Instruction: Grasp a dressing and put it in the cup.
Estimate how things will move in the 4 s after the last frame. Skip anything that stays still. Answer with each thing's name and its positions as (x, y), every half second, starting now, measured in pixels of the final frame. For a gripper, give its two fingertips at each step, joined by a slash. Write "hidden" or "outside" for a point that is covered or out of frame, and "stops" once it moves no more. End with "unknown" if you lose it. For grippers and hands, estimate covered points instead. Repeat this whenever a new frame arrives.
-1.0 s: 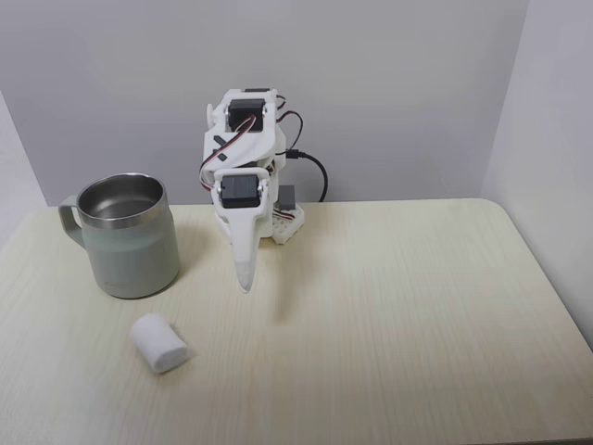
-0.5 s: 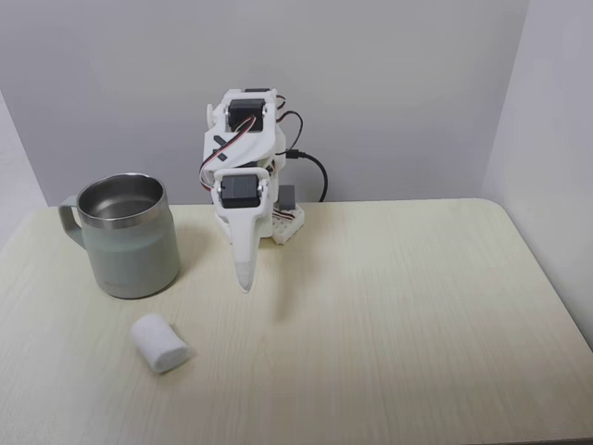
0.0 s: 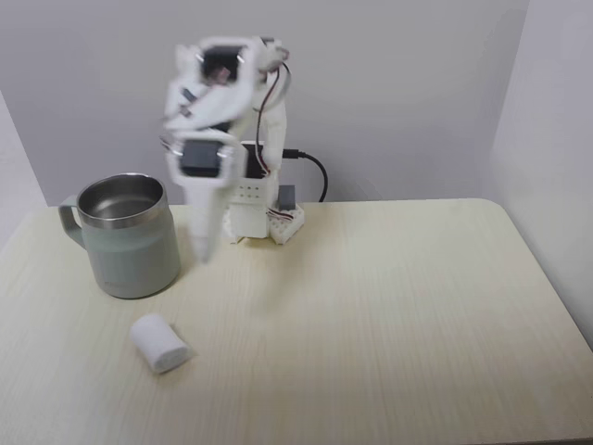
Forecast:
white gauze roll: (159, 343) (159, 343) (160, 343) (165, 339) (166, 313) (141, 237) (113, 181) (106, 185) hidden
white robot gripper: (204, 263)/(207, 257) (92, 293)/(129, 271) (120, 369)/(170, 320) (149, 372)/(188, 327) (155, 334)/(178, 307) (121, 254)/(151, 235) (98, 195)/(127, 184) (75, 185)/(122, 175) (60, 188)/(121, 176)

